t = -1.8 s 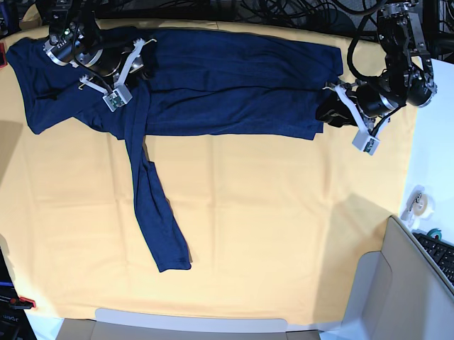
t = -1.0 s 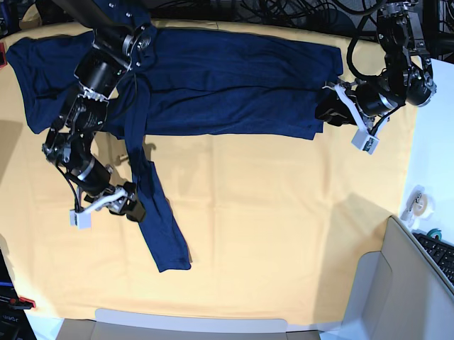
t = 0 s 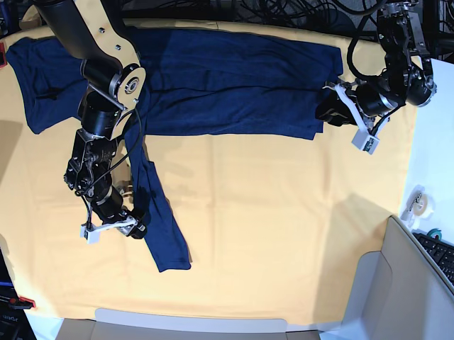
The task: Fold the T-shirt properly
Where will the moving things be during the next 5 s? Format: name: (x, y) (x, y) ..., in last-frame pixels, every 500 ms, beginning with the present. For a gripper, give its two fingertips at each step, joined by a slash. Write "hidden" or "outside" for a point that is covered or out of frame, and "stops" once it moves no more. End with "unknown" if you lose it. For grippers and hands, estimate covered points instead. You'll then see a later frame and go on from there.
navy blue long-sleeved T-shirt: (170, 94) (170, 94) (171, 93) (172, 90) (172, 85) stops
robot's left gripper: (328, 120)/(318, 116) (328, 120)/(319, 116) (328, 121)/(319, 116) (356, 131)/(347, 128) (366, 132)/(356, 131) (373, 132)/(363, 131) (375, 132)/(366, 131) (375, 132)/(366, 131) (375, 131)/(365, 130) (374, 121)/(364, 120) (350, 98)/(343, 99)
robot's right gripper: (146, 229)/(132, 219) (158, 229)/(145, 219) (157, 220)/(157, 220) (177, 179)/(176, 179) (262, 117)/(262, 117) (289, 105)/(289, 105) (321, 91)/(321, 91) (315, 92)/(315, 92) (310, 85)/(304, 97) (268, 141)/(244, 159) (152, 149)/(131, 148)

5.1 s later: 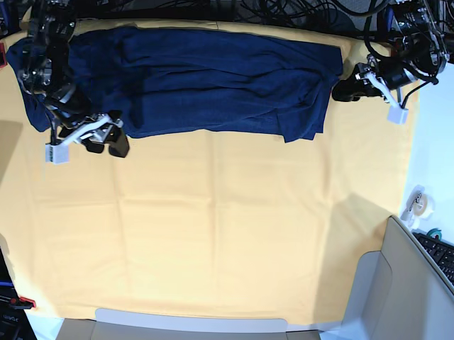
navy blue long-sleeved T-shirt: (172, 82) (172, 82) (172, 82) (172, 82) (169, 82) (162, 82) (149, 81) (138, 80) stops
robot's left gripper: (344, 97)/(337, 97) (324, 95)/(315, 94) (340, 98)/(327, 97) (312, 96)/(301, 94) (307, 98)/(306, 98) (237, 92)/(236, 90) (193, 100)/(192, 99) (179, 98)/(178, 96) (174, 95)/(173, 93) (173, 95)/(172, 94) (178, 109)/(170, 94)
robot's right gripper: (133, 147)/(113, 144) (72, 137)/(55, 129) (79, 134)/(62, 128) (79, 133)/(62, 127) (77, 129)/(61, 122) (33, 106)/(23, 93) (28, 102)/(19, 89) (29, 101)/(20, 88) (30, 101)/(20, 88) (34, 99)/(25, 86) (34, 99)/(25, 86)

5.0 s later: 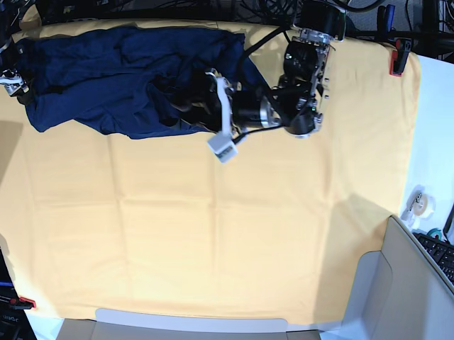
robot's left gripper: (182, 114)/(174, 101) (265, 111)/(265, 111) (277, 101)/(276, 101) (236, 81)/(236, 81) (264, 104)/(256, 95) (275, 109)/(266, 99) (259, 100)/(250, 90) (254, 102)/(253, 101) (197, 62)/(197, 62) (174, 40)/(174, 40) (158, 37)/(160, 27)
robot's right gripper: (34, 100)/(25, 86) (34, 100)/(25, 86) (34, 100)/(25, 86) (38, 99)/(29, 86) (44, 100)/(34, 87) (44, 100)/(34, 87) (44, 100)/(34, 87) (44, 100)/(34, 87) (44, 98)/(35, 84) (44, 101)/(35, 88) (43, 102)/(35, 89)

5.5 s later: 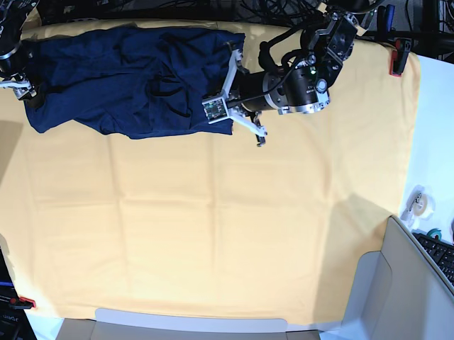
robot's left gripper: (203, 98)/(203, 98) (223, 104)/(223, 104) (194, 81)/(194, 81) (170, 76)/(170, 76) (198, 96)/(198, 96) (172, 63)/(172, 63) (201, 100)/(201, 100) (186, 93)/(186, 93) (164, 90)/(164, 90) (150, 113)/(150, 113) (172, 159)/(165, 151)
robot's right gripper: (44, 103)/(36, 89) (46, 102)/(38, 88) (46, 104)/(38, 91) (46, 104)/(38, 91) (47, 105)/(39, 91) (47, 105)/(39, 91) (47, 105)/(39, 91) (47, 105)/(39, 91) (47, 105)/(39, 91) (47, 105)/(39, 91) (39, 115)/(30, 102)

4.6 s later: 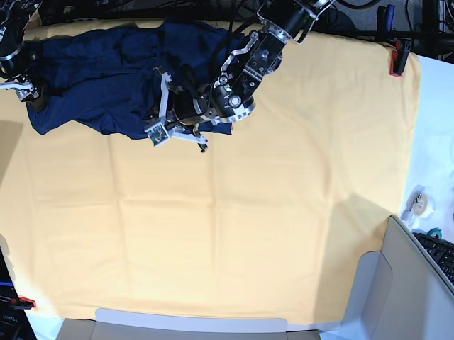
navy blue long-sleeved T-shirt: (131, 79) (131, 79) (131, 79) (131, 79) (133, 79) (135, 79) (140, 79) (155, 79) (170, 79) (174, 80) (177, 80)
robot's left gripper: (152, 123)/(152, 123) (179, 150)/(170, 140) (193, 131)/(184, 120) (192, 131)/(183, 121) (192, 132)/(183, 121) (192, 131)/(183, 121) (192, 131)/(183, 121) (217, 142)/(208, 134) (237, 144)/(227, 137) (237, 145)/(227, 137) (265, 156)/(255, 151)
robot's right gripper: (47, 105)/(39, 91) (30, 125)/(19, 112) (30, 104)/(9, 102) (42, 93)/(19, 93) (70, 88)/(45, 93) (76, 83)/(50, 89) (74, 83)/(73, 83) (114, 86)/(112, 87) (184, 93)/(183, 94) (208, 90)/(207, 92) (218, 83)/(212, 90)

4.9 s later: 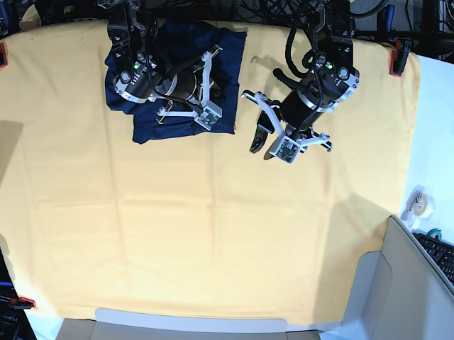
navy blue long-sleeved T-shirt: (177, 80) (176, 80) (176, 80) (177, 80) (177, 79) (178, 78) (178, 78) (178, 77) (180, 77) (184, 76) (188, 75)
robot's left gripper: (265, 156)/(254, 151) (266, 157)/(256, 151) (266, 150)/(256, 144) (266, 150)/(256, 144) (266, 150)/(256, 144) (265, 150)/(255, 144) (266, 150)/(256, 144) (266, 147)/(256, 141) (266, 147)/(256, 141) (266, 147)/(256, 141) (273, 144)/(263, 138)
robot's right gripper: (215, 85)/(214, 87) (226, 85)/(208, 107) (160, 116)/(137, 128) (128, 103)/(108, 111) (150, 103)/(138, 108) (146, 98)/(143, 100) (146, 93)/(143, 96) (149, 85)/(138, 92) (150, 86)/(149, 87) (175, 79)/(174, 80) (172, 73)/(163, 82)

